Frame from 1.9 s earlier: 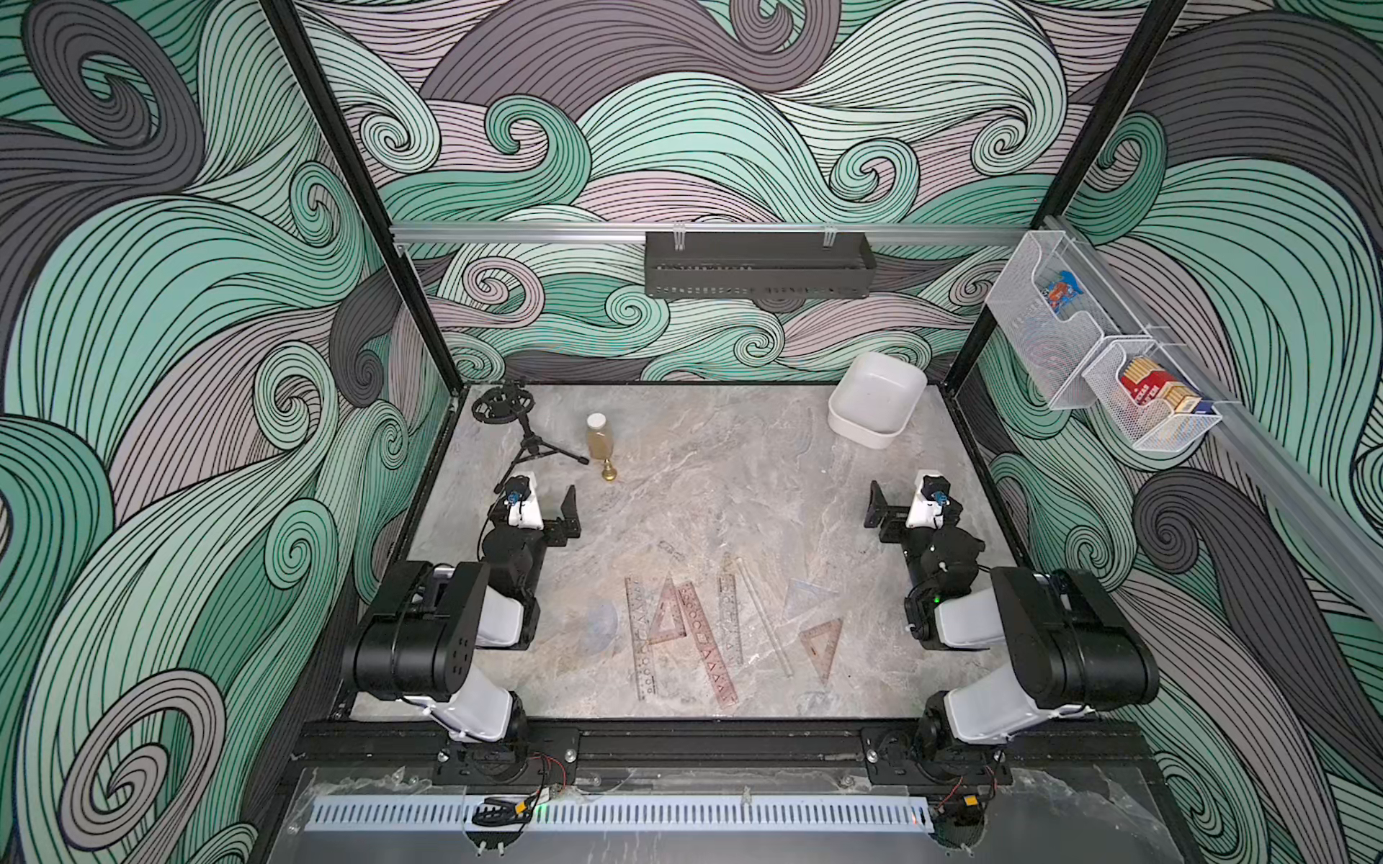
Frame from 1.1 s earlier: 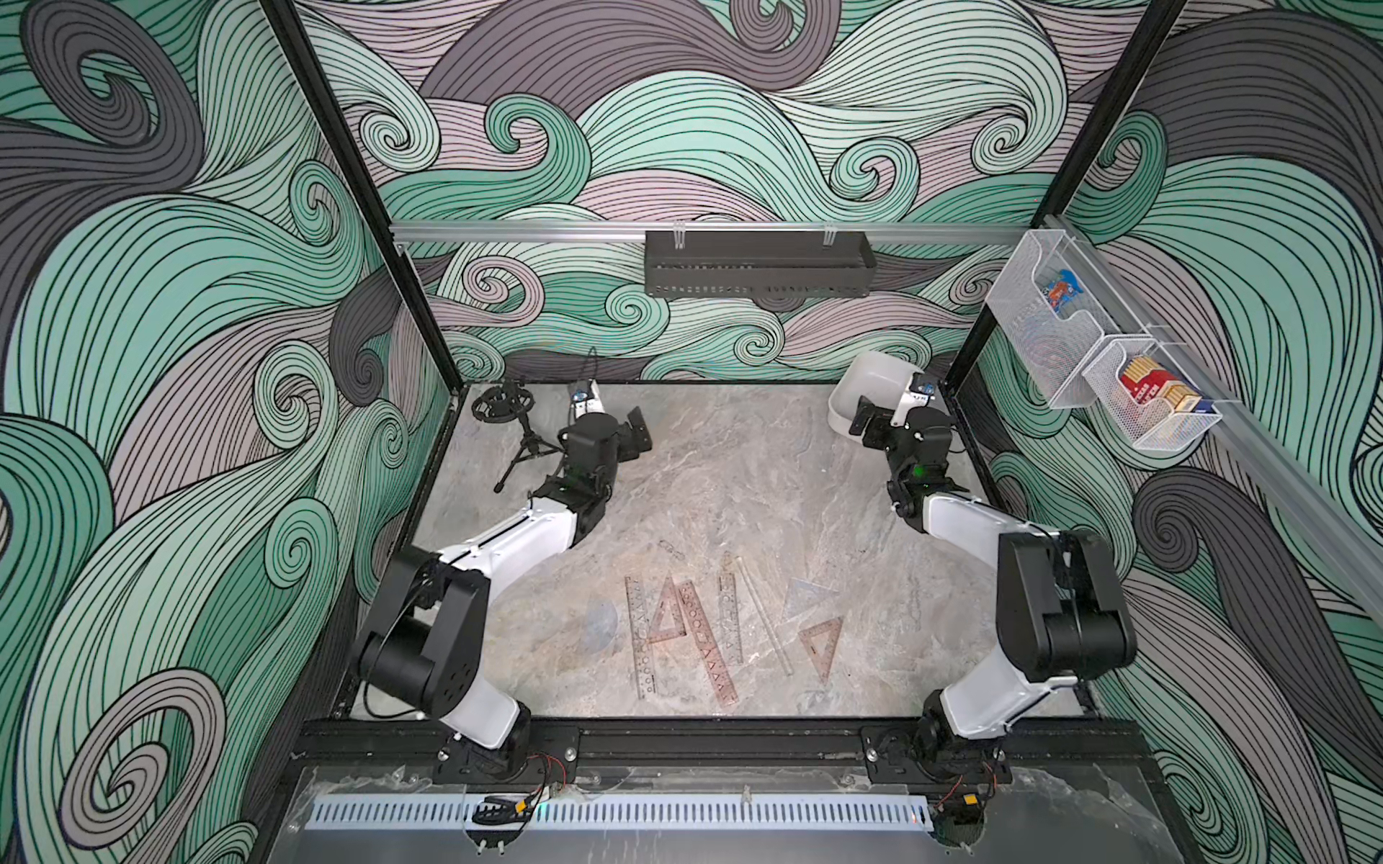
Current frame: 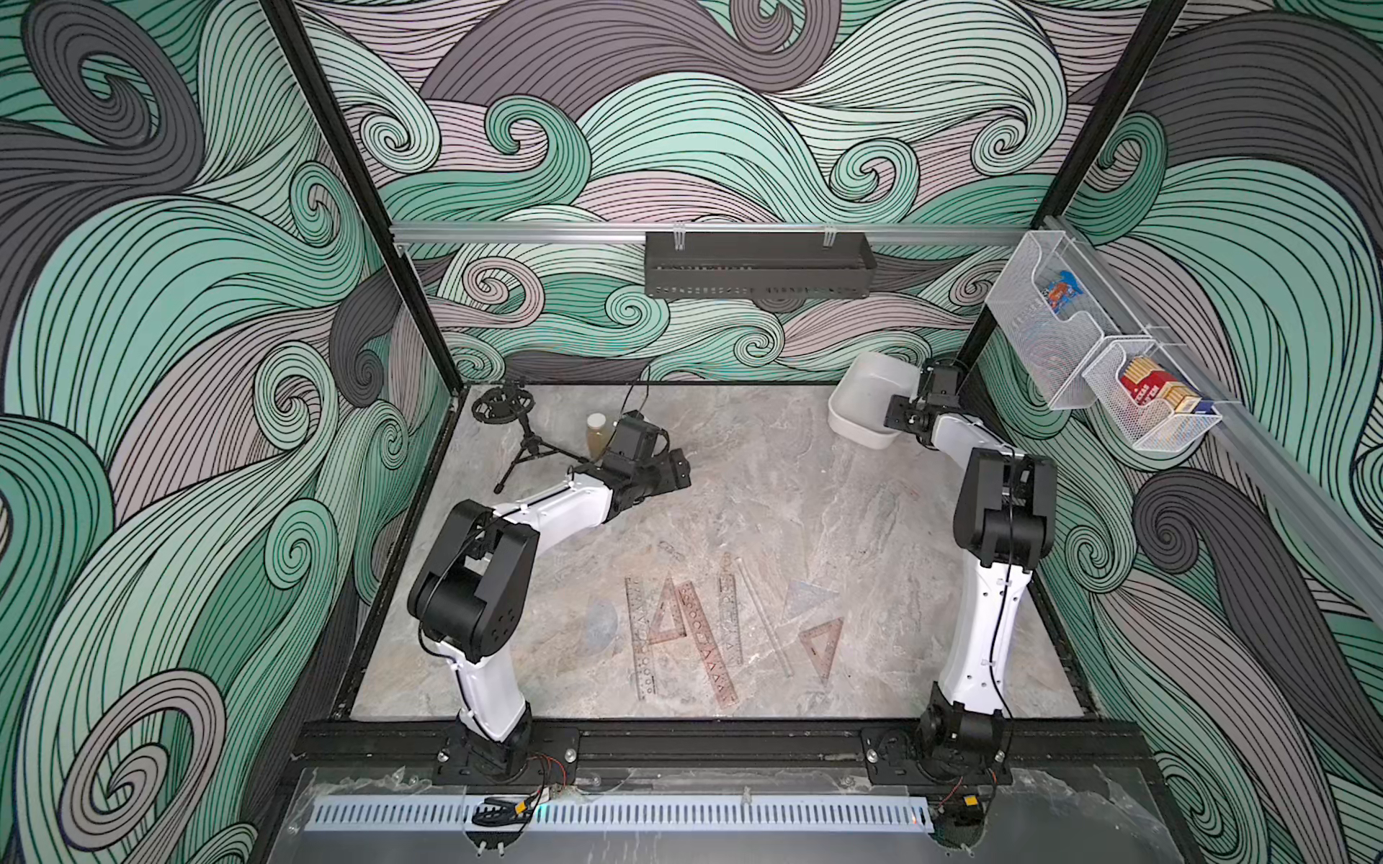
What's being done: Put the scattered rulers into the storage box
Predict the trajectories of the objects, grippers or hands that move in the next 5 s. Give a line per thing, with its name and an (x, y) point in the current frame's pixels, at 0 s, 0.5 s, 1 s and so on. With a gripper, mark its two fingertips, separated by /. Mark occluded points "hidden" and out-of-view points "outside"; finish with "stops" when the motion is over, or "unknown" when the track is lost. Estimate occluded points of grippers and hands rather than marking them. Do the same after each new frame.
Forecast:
white storage box: (875, 400) (853, 402) (786, 414) (733, 428) (733, 428) (737, 427) (743, 427) stops
left gripper: (689, 473)/(681, 451) (689, 474)/(683, 453) (692, 471)/(685, 448) (696, 469)/(687, 447) (699, 473)/(690, 451) (705, 477)/(695, 455) (712, 480)/(701, 456) stops
right gripper: (886, 410)/(895, 397) (853, 427)/(860, 413) (786, 447)/(792, 432) (748, 451)/(752, 432) (759, 418)/(763, 402) (772, 404)/(776, 390) (785, 410)/(789, 395) (792, 417)/(796, 401) (789, 410)/(793, 395) (785, 404)/(790, 389) (791, 416)/(795, 401)

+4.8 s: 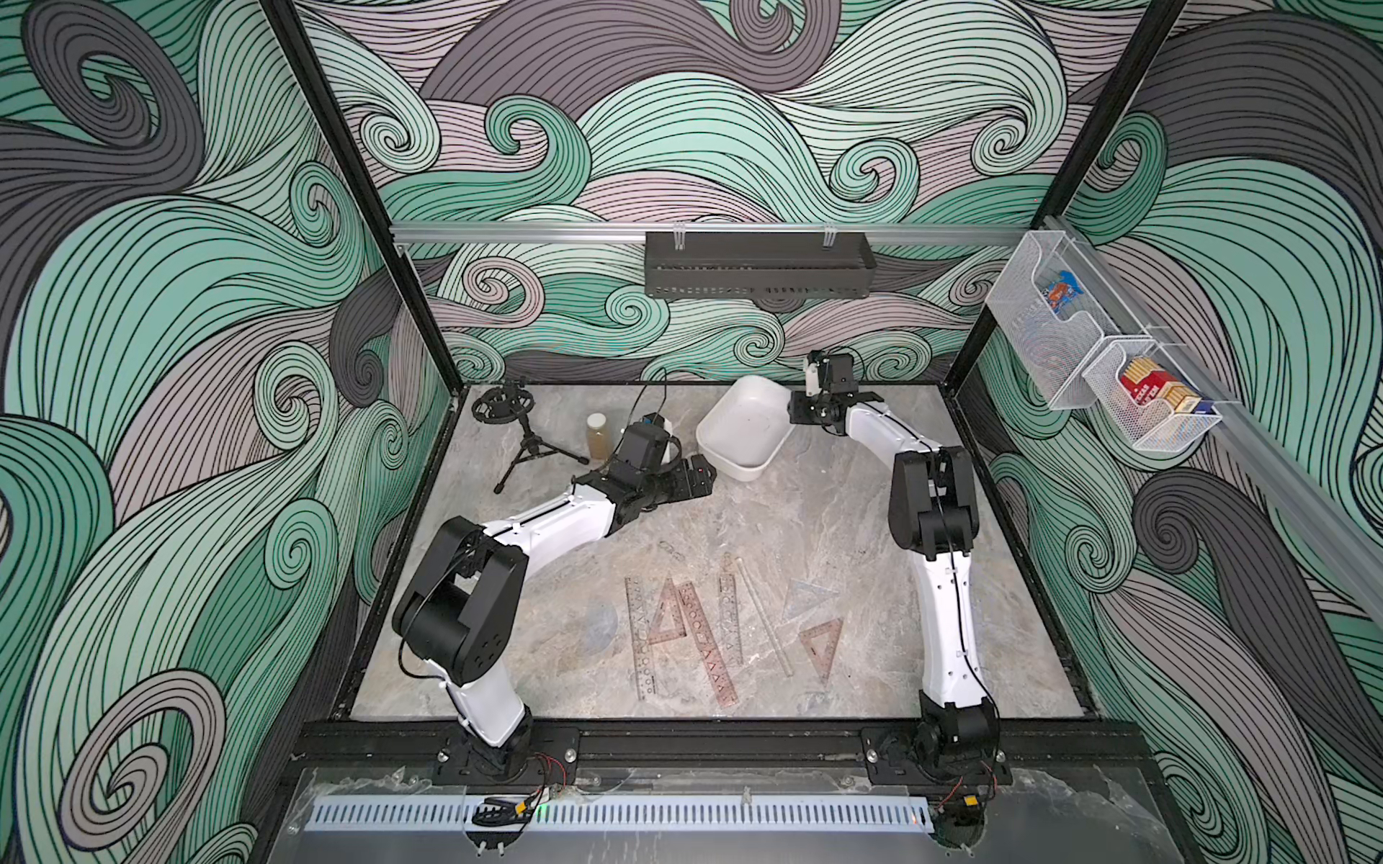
white storage box: (748, 428) (752, 436) (745, 441) (735, 449) (733, 456) (729, 454) (730, 463) (730, 476) stops
left gripper: (715, 480)/(705, 456) (717, 480)/(706, 456) (717, 484)/(707, 463) (713, 491)/(704, 470) (709, 492)/(702, 475) (705, 491)/(699, 473) (698, 479)/(693, 464) (697, 478)/(693, 463) (706, 481)/(702, 458) (694, 501)/(692, 475) (678, 535)/(676, 506)
right gripper: (787, 413)/(791, 397) (797, 421)/(799, 406) (787, 433)/(790, 416) (773, 438)/(774, 422) (778, 421)/(780, 408) (761, 431)/(763, 424) (767, 455)/(770, 448) (770, 488)/(772, 481) (774, 498)/(776, 486) (773, 564)/(768, 546) (767, 619)/(758, 599)

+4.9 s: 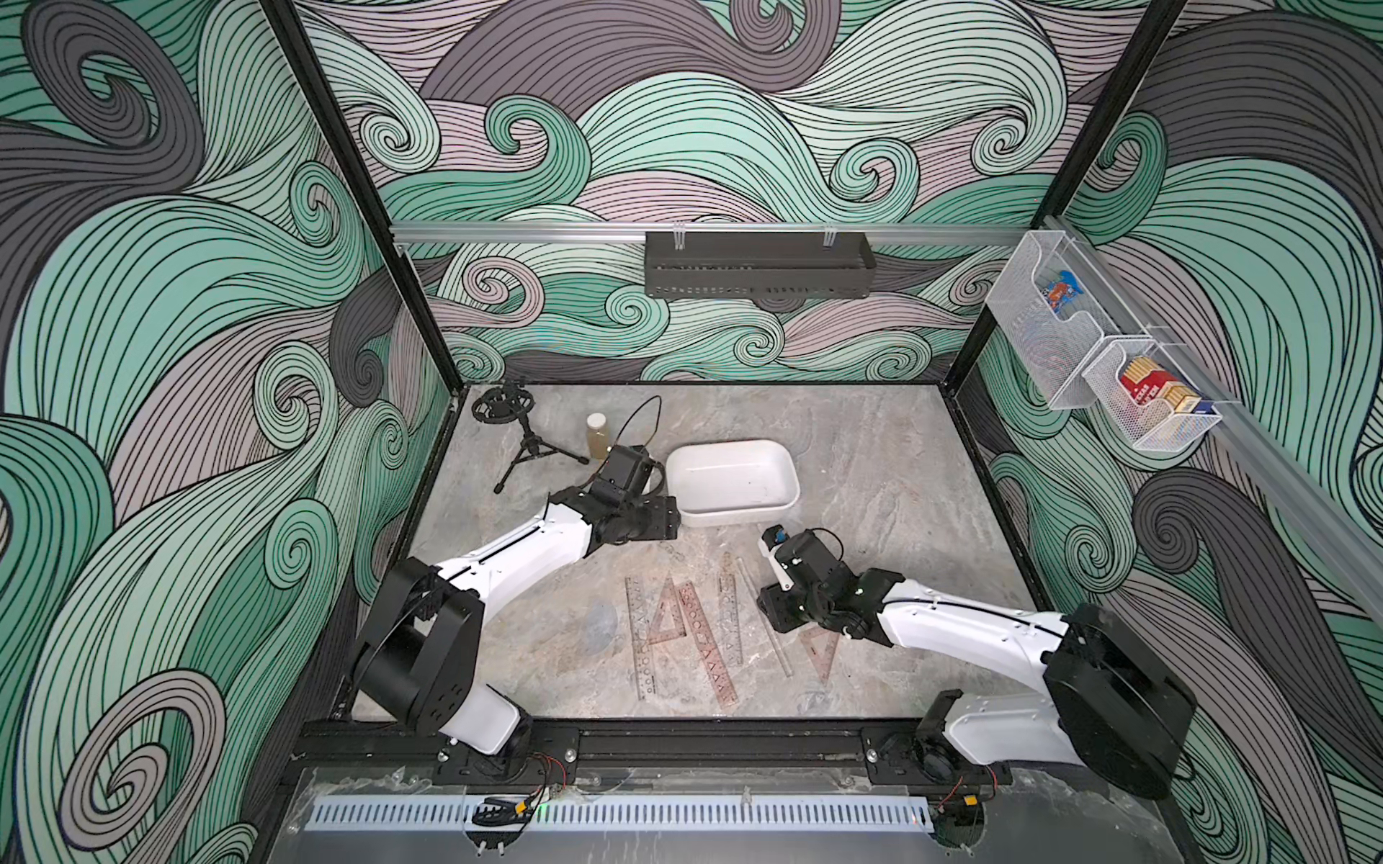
thin clear straight ruler: (765, 618) (765, 618) (765, 618) (767, 620) (758, 551) (737, 475) (737, 486) stops
right gripper: (767, 616)/(758, 596) (765, 631)/(757, 612) (764, 634)/(755, 614) (763, 635)/(756, 618) (750, 553)/(739, 536) (737, 471)/(728, 462) (739, 484)/(730, 477) (737, 490)/(728, 484) (735, 497)/(724, 490) (730, 469)/(713, 456) (728, 568)/(716, 539)

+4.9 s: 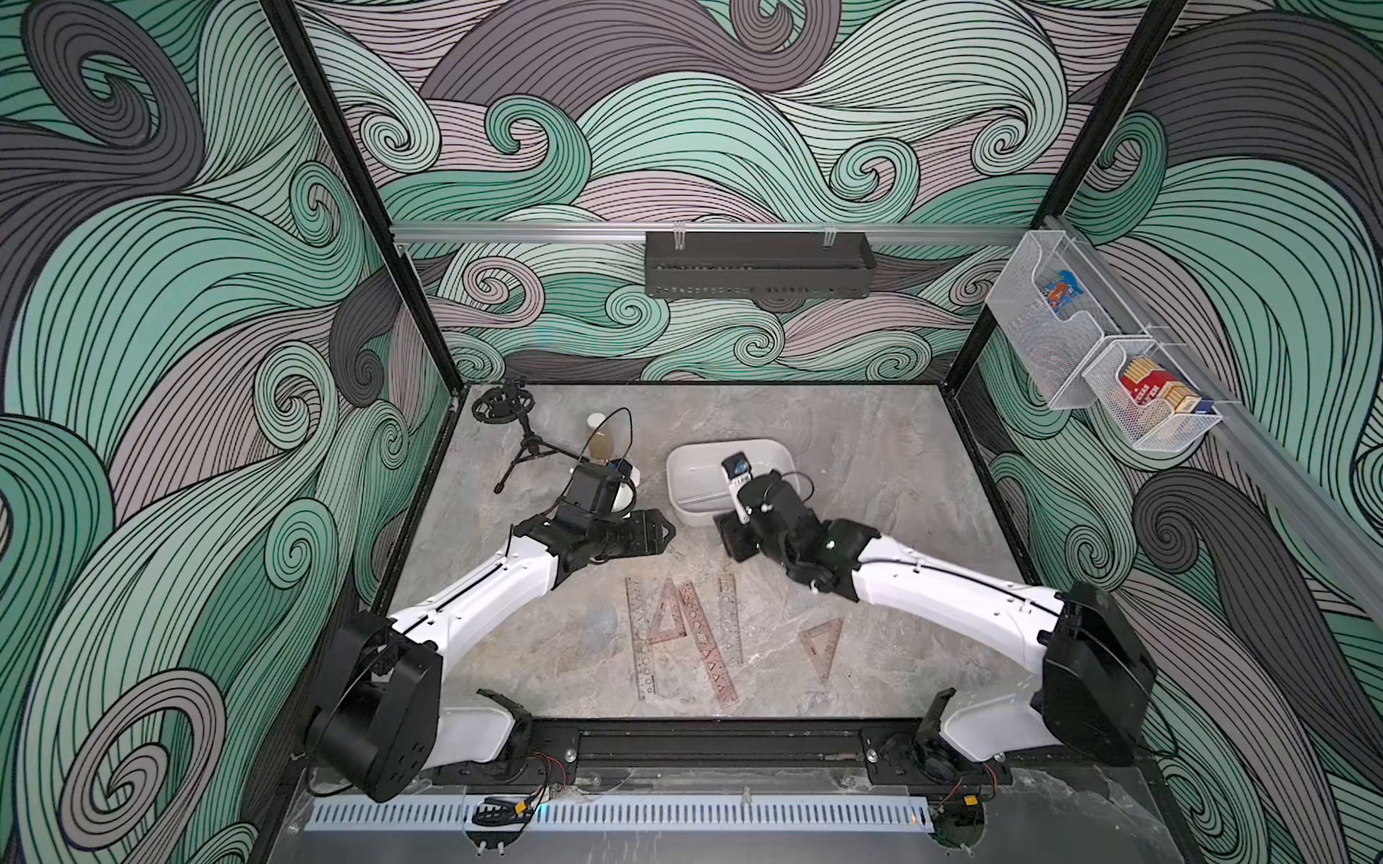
left gripper: (668, 546)/(670, 521) (666, 553)/(667, 527) (666, 555)/(666, 529) (682, 567)/(684, 546) (708, 580)/(710, 565) (733, 590)/(733, 579) (736, 594)/(734, 584) (739, 598)/(735, 588) (740, 597)/(736, 586) (744, 596)/(741, 588) (748, 584)/(746, 577)
right gripper: (730, 555)/(718, 525) (720, 620)/(708, 597) (723, 642)/(712, 623) (731, 624)/(719, 598) (738, 609)/(728, 585) (748, 600)/(743, 588) (744, 599)/(741, 589) (741, 598)/(739, 590) (742, 597)/(740, 588) (746, 600)/(744, 593) (761, 575)/(760, 568)

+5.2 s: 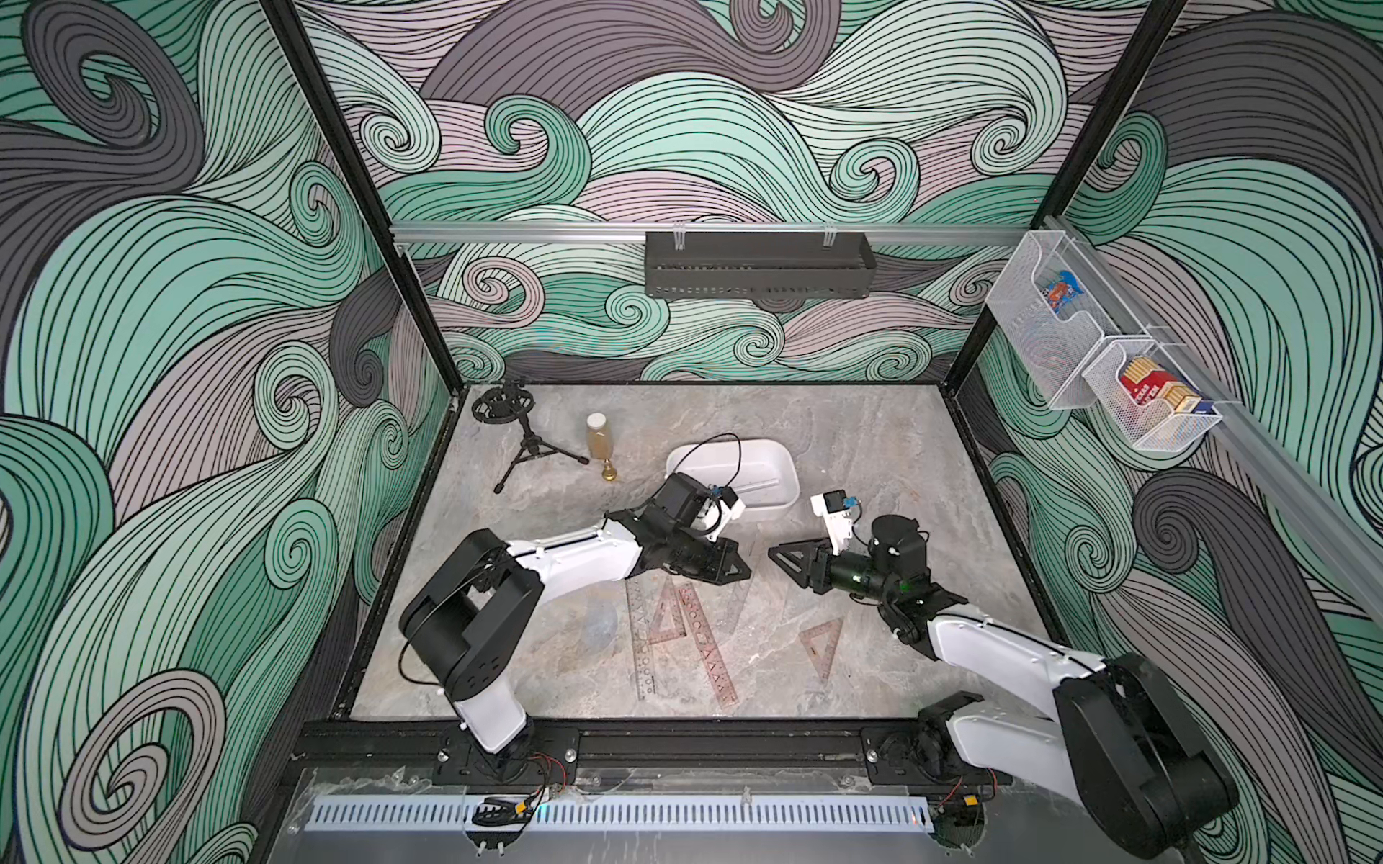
short clear stencil ruler: (735, 592) (746, 575) (747, 535) (738, 510) (726, 489) stops
left gripper: (750, 577)/(748, 568) (754, 577)/(750, 568) (731, 553)/(735, 541) (707, 538)/(712, 519) (683, 525)/(686, 499) (670, 518)/(672, 488) (670, 519)/(672, 489) (669, 529)/(670, 499) (665, 551)/(666, 521) (662, 564)/(662, 534) (660, 566)/(660, 535)
right gripper: (769, 557)/(769, 549) (763, 549)/(763, 540) (765, 518)/(765, 511) (759, 495)/(759, 485) (752, 474)/(752, 460) (743, 467)/(743, 452) (743, 471)/(742, 452) (741, 507)/(737, 484) (720, 603)/(711, 581) (707, 659)/(697, 639) (709, 655)/(700, 637)

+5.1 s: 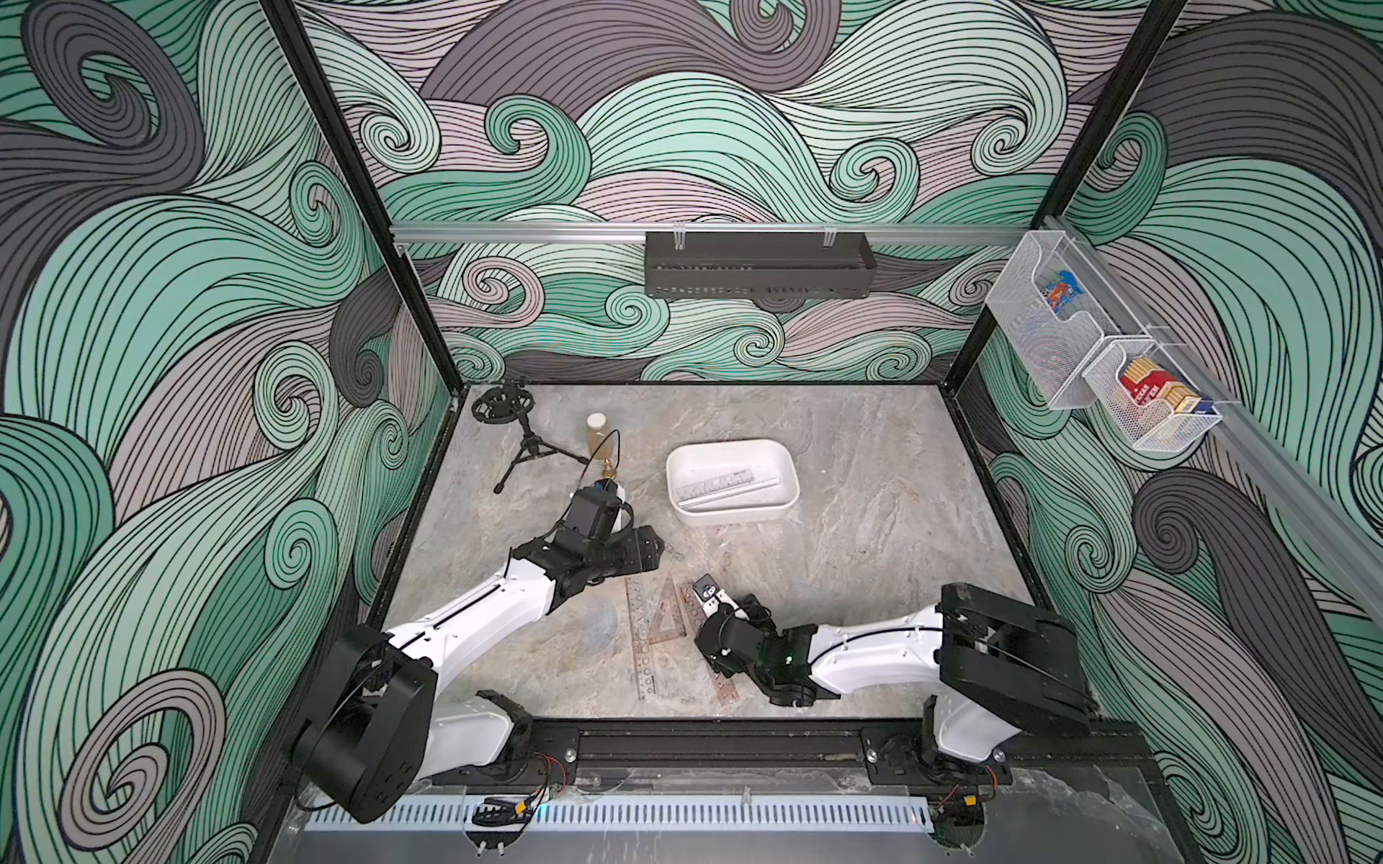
pink stencil ruler: (707, 642) (728, 624) (728, 624) (728, 624) (728, 624) (728, 624) (728, 624) (727, 624) (724, 622) (722, 619) (722, 611)
left gripper: (659, 566)/(659, 536) (663, 568)/(661, 538) (700, 592)/(702, 577) (711, 600)/(709, 588) (717, 599)/(714, 589) (720, 597)/(718, 587) (723, 595)/(721, 586) (727, 594)/(724, 585) (728, 594)/(726, 585) (727, 596)/(724, 587) (738, 579)/(736, 570)
right gripper: (709, 654)/(700, 637) (733, 644)/(724, 626) (743, 607)/(737, 590) (732, 601)/(729, 591) (728, 603)/(726, 594) (728, 603)/(726, 594) (728, 603)/(726, 594) (728, 599)/(726, 592) (728, 597)/(726, 588) (742, 588)/(740, 581) (744, 565)/(745, 555)

